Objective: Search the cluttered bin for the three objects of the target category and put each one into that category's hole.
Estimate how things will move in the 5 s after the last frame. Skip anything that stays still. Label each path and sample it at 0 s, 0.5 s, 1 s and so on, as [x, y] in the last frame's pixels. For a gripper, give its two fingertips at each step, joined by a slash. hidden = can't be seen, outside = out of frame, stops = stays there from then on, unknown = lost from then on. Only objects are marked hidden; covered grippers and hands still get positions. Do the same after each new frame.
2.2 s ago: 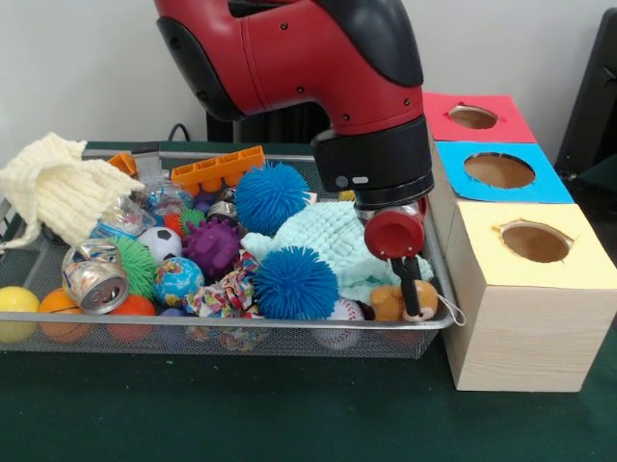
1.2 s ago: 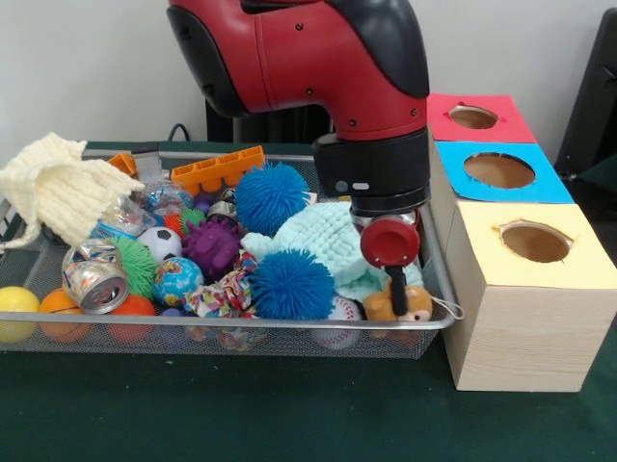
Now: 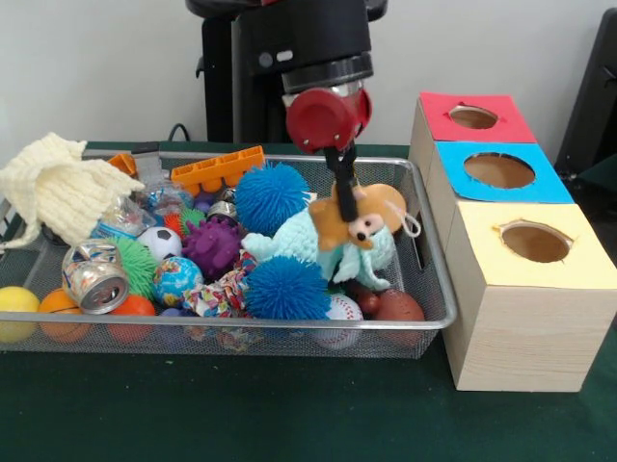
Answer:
small brown plush monkey: [347, 220] [379, 168] [414, 124] [436, 87] [418, 87] [382, 112] [372, 115] [389, 150] [400, 270] stops
mint green cloth: [326, 242] [337, 232] [361, 205] [394, 182] [391, 194] [367, 213] [364, 215] [370, 220] [381, 237] stops
gripper: [357, 216]/[357, 216] [388, 162]/[388, 162] [425, 120]/[425, 120] [454, 71]/[454, 71] [421, 88]/[421, 88] [394, 109]/[394, 109] [378, 111]/[378, 111] [395, 117]/[395, 118] [399, 115]/[404, 129] [386, 117]/[390, 131] [374, 128]/[372, 138]

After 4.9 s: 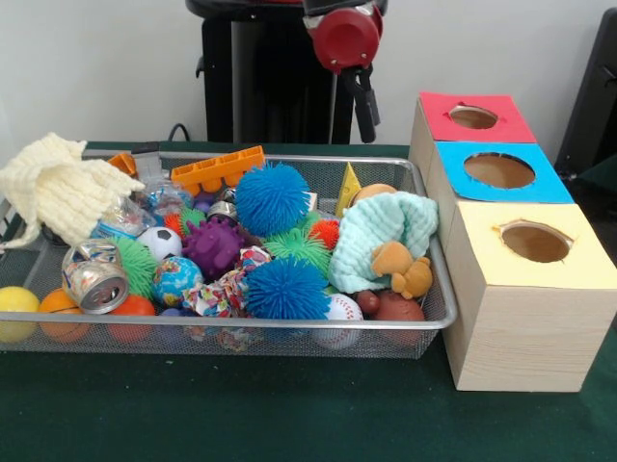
gripper: [376, 125]/[376, 136] [380, 142]/[376, 150] [421, 170]/[420, 180] [421, 199]/[419, 210] [405, 211]/[402, 223] [407, 230]/[405, 243] [389, 242]/[386, 257] [378, 247]/[375, 262] [373, 250]/[370, 266] [372, 255]/[368, 272] [371, 261]/[367, 279]

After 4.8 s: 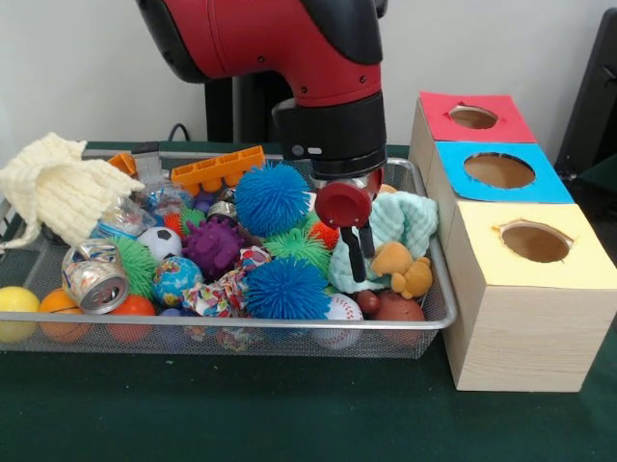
small brown plush monkey: [402, 269] [399, 269] [401, 268] [404, 268] [407, 268] [412, 266] [410, 264] [407, 261] [404, 258] [396, 256] [363, 219]
gripper: [371, 258]/[367, 276] [373, 262]/[368, 281] [375, 263]/[371, 282] [382, 256]/[377, 274] [387, 254]/[381, 272] [412, 250]/[409, 269] [434, 246]/[434, 264] [421, 239]/[422, 258] [414, 242]/[414, 242] [400, 240]/[400, 240] [375, 209]/[375, 209]

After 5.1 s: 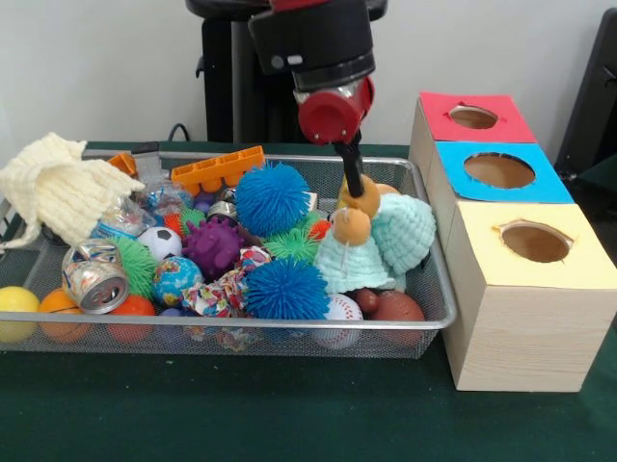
small brown plush monkey: [356, 210] [376, 151] [404, 81] [454, 104] [470, 118] [463, 117] [463, 117] [471, 111] [479, 104] [471, 105] [467, 107]
gripper: [365, 195]/[365, 195] [386, 120]/[386, 120] [412, 63]/[412, 63] [465, 91]/[465, 91] [478, 105]/[478, 105] [465, 105]/[465, 105] [465, 103]/[465, 103] [478, 95]/[478, 95] [492, 87]/[492, 87] [478, 90]/[478, 90] [472, 93]/[472, 93]

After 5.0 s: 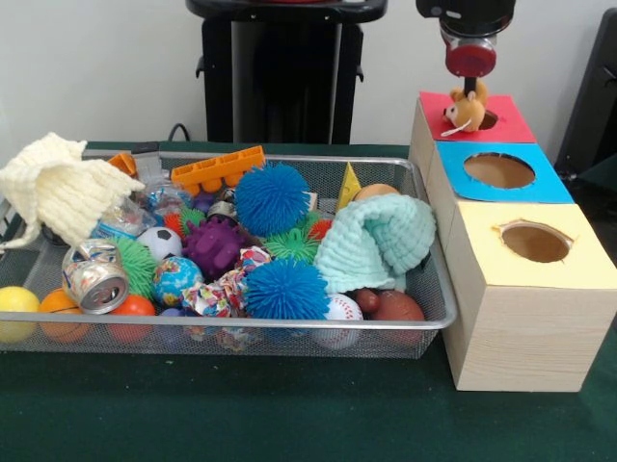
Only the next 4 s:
small brown plush monkey: [467, 107] [470, 104] [471, 101] [470, 93] [466, 88] [465, 88] [468, 91] hidden hidden
gripper: [471, 93]/[471, 93] [477, 90]/[477, 90] [477, 87]/[477, 87] [478, 79]/[478, 79] [469, 68]/[469, 71] [468, 59]/[464, 82] [473, 60]/[469, 83] [481, 84]/[475, 105] [479, 92]/[475, 110]

